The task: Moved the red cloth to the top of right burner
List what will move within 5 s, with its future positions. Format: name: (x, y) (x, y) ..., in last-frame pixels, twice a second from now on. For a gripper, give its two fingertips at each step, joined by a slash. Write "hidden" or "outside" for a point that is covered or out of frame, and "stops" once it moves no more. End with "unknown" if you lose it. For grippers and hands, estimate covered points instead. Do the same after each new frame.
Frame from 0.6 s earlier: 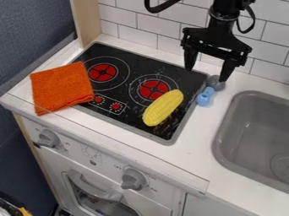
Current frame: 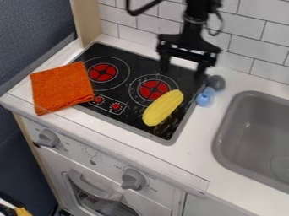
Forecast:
orange-red cloth: (62, 88) (62, 88) (62, 88) (62, 88) (61, 88) (66, 83) (76, 74) (94, 65) (121, 63) (149, 69) (172, 77)
black gripper: (163, 71)/(197, 80) (118, 72)/(151, 76) (73, 74)/(106, 73) (47, 82)/(77, 80) (49, 88)/(79, 87) (55, 84)/(83, 82) (65, 76)/(93, 75) (84, 66)/(110, 66) (113, 63)/(139, 66) (140, 69)/(166, 73) (163, 76)/(190, 82)

